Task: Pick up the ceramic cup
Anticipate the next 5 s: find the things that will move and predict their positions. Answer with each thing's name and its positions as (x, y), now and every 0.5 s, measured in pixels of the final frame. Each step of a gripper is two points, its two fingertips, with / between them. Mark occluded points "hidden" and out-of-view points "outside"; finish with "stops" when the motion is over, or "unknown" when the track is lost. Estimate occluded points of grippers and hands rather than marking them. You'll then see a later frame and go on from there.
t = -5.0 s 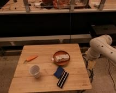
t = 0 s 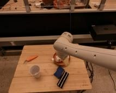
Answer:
robot's right gripper: (65, 64)/(56, 53) (63, 64)/(53, 54) (61, 63)/(50, 54) (57, 63)/(46, 55) (54, 64)/(43, 56) (52, 65)/(40, 58) (51, 66)/(39, 60) (49, 67)/(37, 61) (48, 67)/(36, 62) (48, 67)/(35, 63) (47, 68)/(35, 64)

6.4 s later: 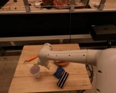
robot's right gripper: (47, 69)/(34, 66) (47, 69)/(34, 66) (46, 68)/(33, 67) (46, 68)/(33, 70) (46, 68)/(33, 69) stops

